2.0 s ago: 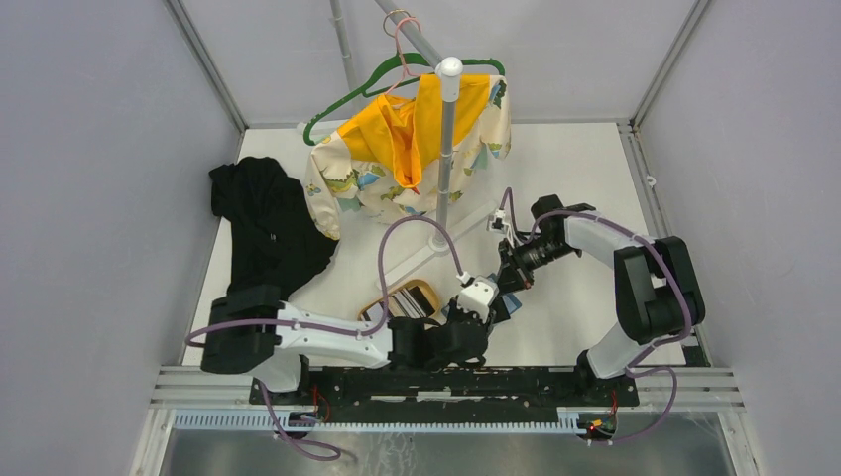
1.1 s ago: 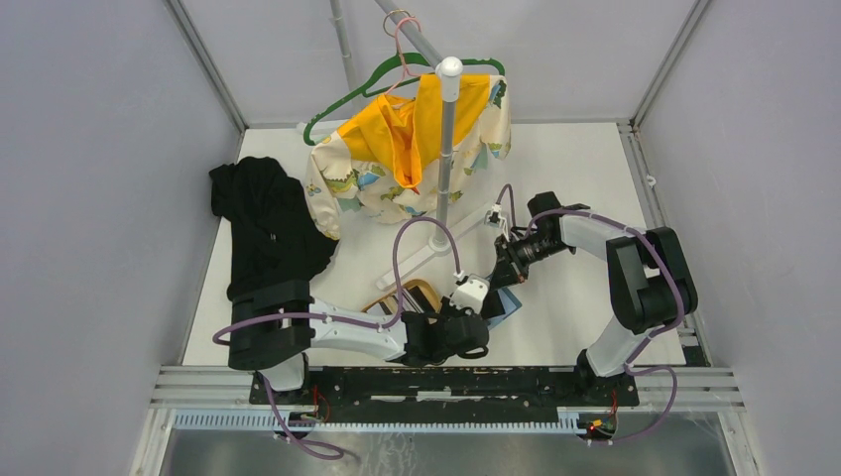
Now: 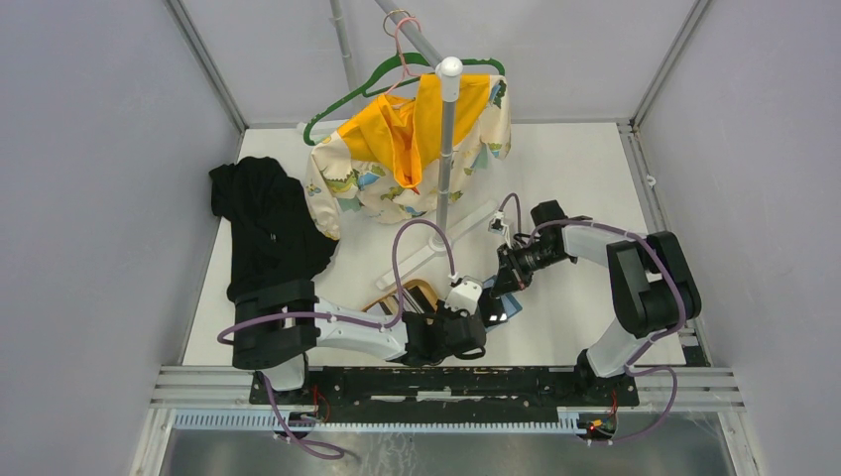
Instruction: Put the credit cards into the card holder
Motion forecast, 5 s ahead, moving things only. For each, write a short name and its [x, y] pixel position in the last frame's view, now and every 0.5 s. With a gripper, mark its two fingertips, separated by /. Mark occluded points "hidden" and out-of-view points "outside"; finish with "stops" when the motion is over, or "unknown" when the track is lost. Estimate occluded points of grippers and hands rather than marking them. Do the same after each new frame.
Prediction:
robot's left gripper: [458, 323]/[462, 325] [457, 322]/[461, 324] [458, 321]/[461, 323] [458, 321]/[461, 322] [458, 320]/[461, 322] [458, 320]/[461, 322] [458, 320]/[461, 321] [458, 320]/[461, 321] [457, 320]/[462, 321] [475, 321]/[481, 323] [513, 318]/[513, 318]
robot's right gripper: [491, 294]/[491, 294] [489, 292]/[489, 292] [489, 293]/[489, 293] [489, 295]/[489, 295] [488, 297]/[488, 297] [487, 299]/[487, 299] [485, 300]/[485, 300] [483, 300]/[483, 300] [477, 302]/[478, 301] stops

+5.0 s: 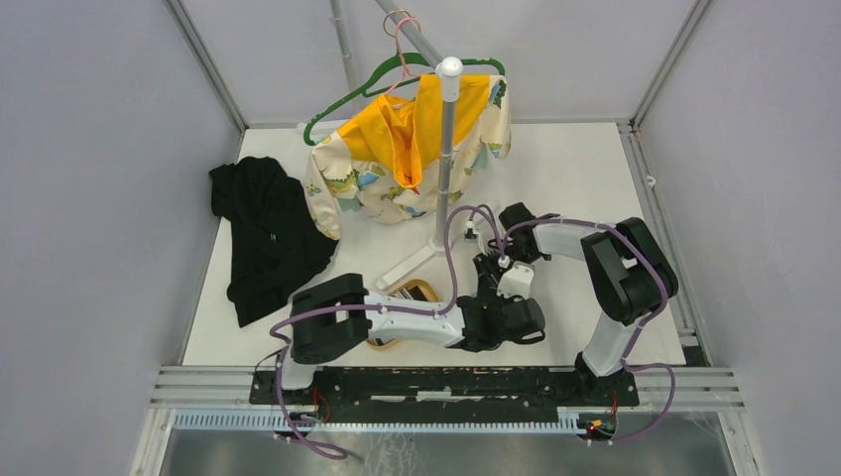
robot's left gripper: [513, 317]/[513, 317] [496, 308]/[500, 309] [491, 308]/[495, 309] [487, 307]/[491, 308] [479, 305]/[483, 306] [469, 305]/[479, 307] [442, 319]/[466, 326] [432, 334]/[462, 341] [441, 336]/[450, 338] [448, 322]/[448, 322] [465, 296]/[465, 296]
robot's right gripper: [477, 305]/[479, 304] [477, 305]/[479, 304] [476, 305]/[479, 303] [478, 303]/[481, 299] [483, 296]/[487, 293] [489, 280]/[492, 275] [492, 283]/[496, 245] [496, 288]/[500, 272] [495, 298]/[499, 286] [492, 301]/[495, 295] [492, 302]/[494, 298]

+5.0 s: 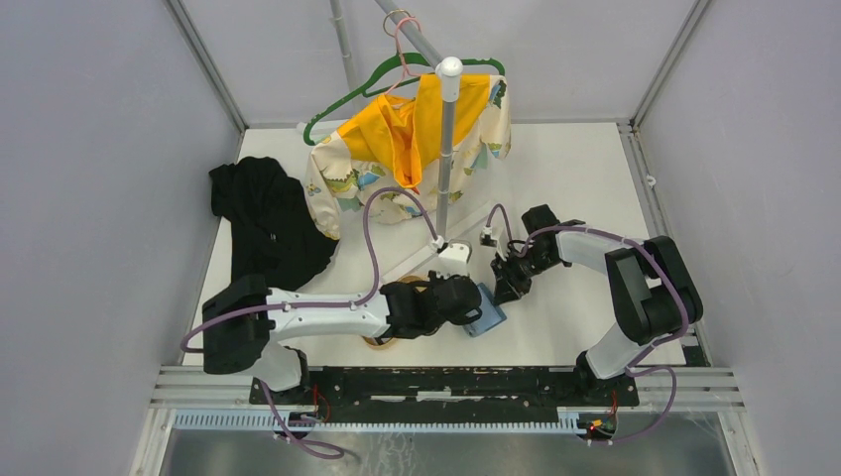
robot's left gripper: [463, 298]/[463, 298] [496, 284]/[496, 284] [499, 287]/[504, 288] [506, 285]/[511, 286] [505, 285]/[510, 287] [503, 274]/[515, 276] [447, 286]/[478, 293] [443, 287]/[470, 292] [451, 290]/[477, 294] [448, 293]/[474, 296] [455, 295]/[473, 296]
robot's right gripper: [493, 302]/[494, 298] [502, 288]/[505, 285] [509, 284]/[509, 278] [499, 308]/[499, 307] [481, 308]/[481, 308] [488, 312]/[488, 312] stops

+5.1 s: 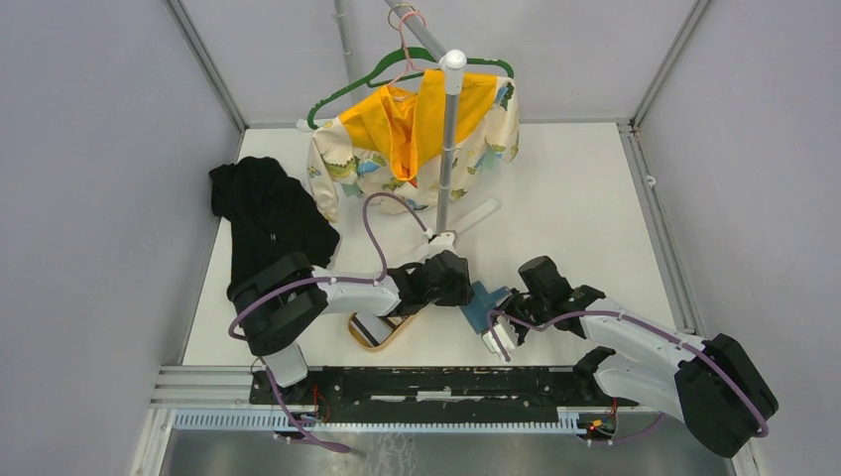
robot's left gripper: [456, 294]/[473, 295] [467, 292]/[467, 292] [472, 297]/[472, 297] [480, 275]/[480, 275] [499, 300]/[503, 308] [500, 313]/[514, 335] [468, 294]/[471, 295] [469, 293]/[469, 293] [471, 299]/[471, 299] stops
robot's right gripper: [490, 315]/[489, 315] [491, 315]/[491, 313] [506, 273]/[505, 264] [526, 265]/[528, 256] [530, 264]/[533, 256] [531, 266]/[534, 254] [507, 298]/[506, 288] [493, 281]/[494, 266] [491, 284]/[492, 275] [489, 282]/[489, 280] [489, 285]/[489, 285]

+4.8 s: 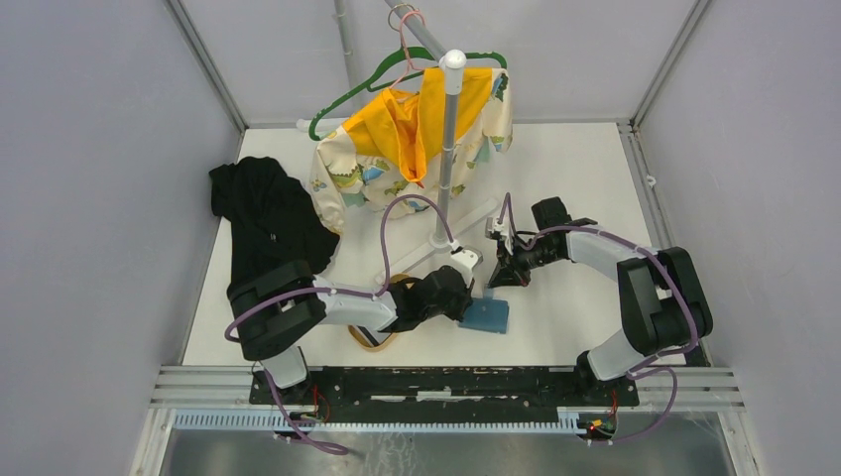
robot's right gripper: [489, 283]/[489, 283] [488, 287]/[488, 287] [489, 295]/[489, 295] [487, 304]/[487, 304] [488, 311]/[488, 311] [486, 310]/[486, 310] [487, 312]/[487, 312] [488, 313]/[488, 313] [488, 312]/[488, 310] [488, 306]/[486, 297] [486, 300]/[486, 300]

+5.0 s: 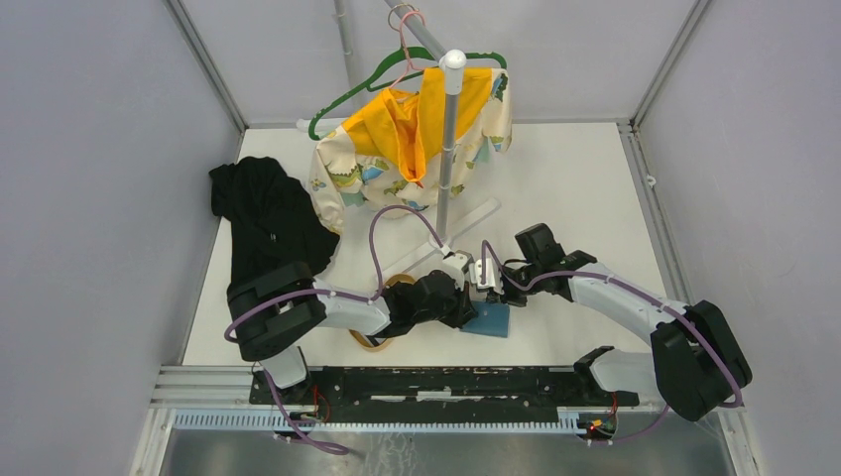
robot's right gripper: [486, 300]/[486, 300] [485, 312]/[485, 312] [486, 312]/[486, 312] [486, 312]/[486, 312] [487, 316]/[487, 316] [487, 319]/[487, 319] stops

